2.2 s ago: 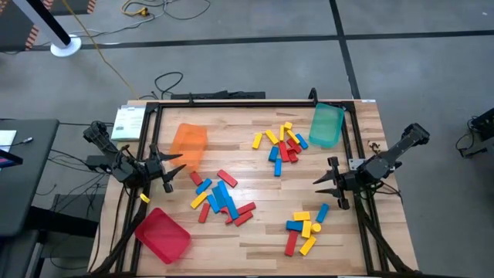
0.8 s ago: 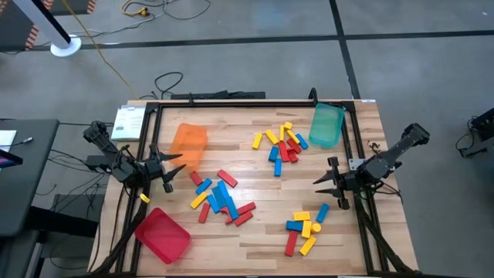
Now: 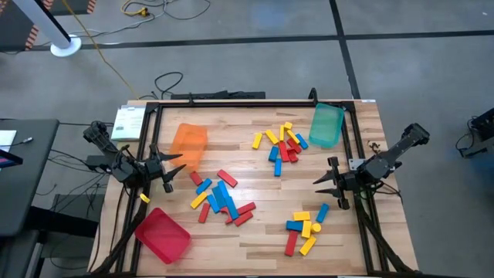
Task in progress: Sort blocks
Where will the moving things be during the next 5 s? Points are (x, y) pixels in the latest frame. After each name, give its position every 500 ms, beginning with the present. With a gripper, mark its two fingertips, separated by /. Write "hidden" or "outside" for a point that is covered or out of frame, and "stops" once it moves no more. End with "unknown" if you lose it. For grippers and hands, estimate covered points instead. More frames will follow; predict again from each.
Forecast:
robot's left gripper: (183, 155)/(186, 164) (183, 156)/(187, 165) (170, 168)/(168, 179) (162, 178)/(159, 190) (183, 188)/(181, 200) (217, 191)/(214, 202) (238, 187)/(233, 198) (246, 174)/(242, 186) (235, 166)/(232, 177) (229, 169)/(226, 180) (236, 177)/(232, 187)

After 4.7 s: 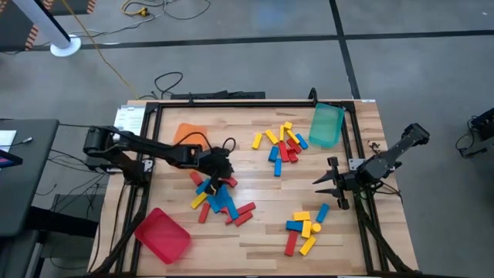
red rectangular block: (227, 178) hidden hidden hidden hidden hidden hidden hidden (190, 138) (191, 141) (191, 144)
robot's left gripper: (233, 173)/(230, 184) (237, 175)/(233, 185) (233, 178)/(229, 188) (230, 176)/(226, 186) (230, 176)/(227, 184) (232, 177)/(229, 182) (234, 176)/(232, 181) (212, 148)/(211, 154) (197, 132)/(199, 137) (197, 135)/(199, 139) (197, 133)/(201, 141)

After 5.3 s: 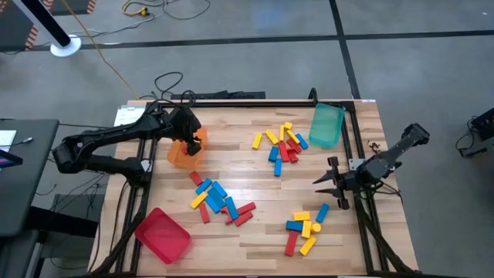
robot's left gripper: (197, 132)/(201, 140) (204, 135)/(207, 144) (219, 152)/(219, 163) (226, 167)/(224, 178) (224, 157)/(225, 167) (230, 163)/(231, 173) (234, 162)/(234, 172) stops
robot's right gripper: (315, 192)/(313, 184) (316, 190)/(314, 182) (321, 184)/(319, 174) (307, 185)/(305, 171) (295, 189)/(293, 176) (288, 162)/(286, 151) (291, 139)/(291, 130) (292, 140)/(294, 133) (285, 140)/(289, 134) (282, 137)/(285, 133) (283, 131)/(283, 130)

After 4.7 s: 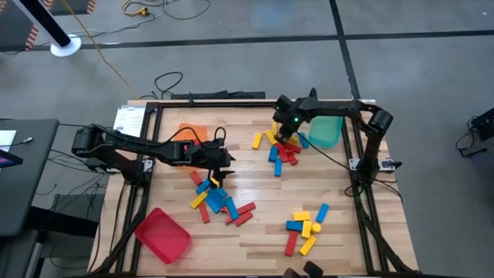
yellow rectangular block: (293, 138) (295, 127) (315, 123) (321, 128) (316, 132) stops
blue rectangular block: (219, 189) (219, 189) (219, 189) (219, 189) (219, 189) (219, 189) (219, 189) (219, 189) (219, 189) (232, 185) (238, 182)
robot's left gripper: (236, 161)/(235, 172) (236, 161)/(235, 172) (236, 161)/(235, 172) (230, 173)/(228, 183) (227, 176)/(224, 186) (218, 184)/(215, 194) (214, 196)/(210, 206) (216, 175)/(213, 185) (209, 177)/(206, 187) (224, 176)/(221, 186) (227, 180)/(223, 189)
robot's right gripper: (283, 135)/(284, 133) (285, 122)/(286, 121) (315, 114)/(316, 113) (319, 123)/(322, 122) (313, 128)/(320, 124) (297, 150)/(301, 144) (281, 189)/(281, 181) (269, 208)/(268, 200) (269, 213)/(268, 205) stops

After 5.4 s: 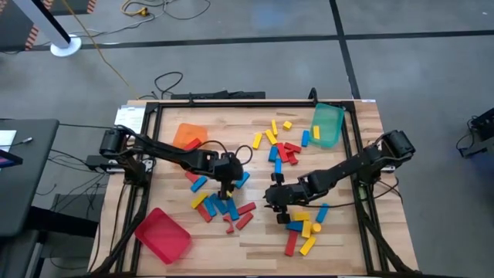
blue rectangular block: (242, 180) (244, 178) (255, 176) (257, 175) (258, 176) (259, 177) (261, 179) (246, 182) (209, 193) (186, 207) (167, 222)
robot's left gripper: (238, 175)/(237, 185) (242, 178)/(243, 187) (245, 172)/(246, 181) (251, 173)/(253, 185) (255, 170)/(258, 182) (255, 174)/(256, 182) (254, 177)/(254, 182) (242, 179)/(241, 184) (204, 188)/(203, 194) (166, 207)/(164, 213) (156, 220)/(155, 227)
robot's right gripper: (265, 207)/(264, 199) (267, 207)/(267, 199) (268, 208)/(268, 199) (278, 193)/(278, 185) (279, 198)/(279, 190) (278, 193)/(278, 185) (276, 194)/(277, 186) (267, 192)/(267, 183) (265, 192)/(265, 184) (266, 192)/(265, 184) (263, 200)/(262, 192)

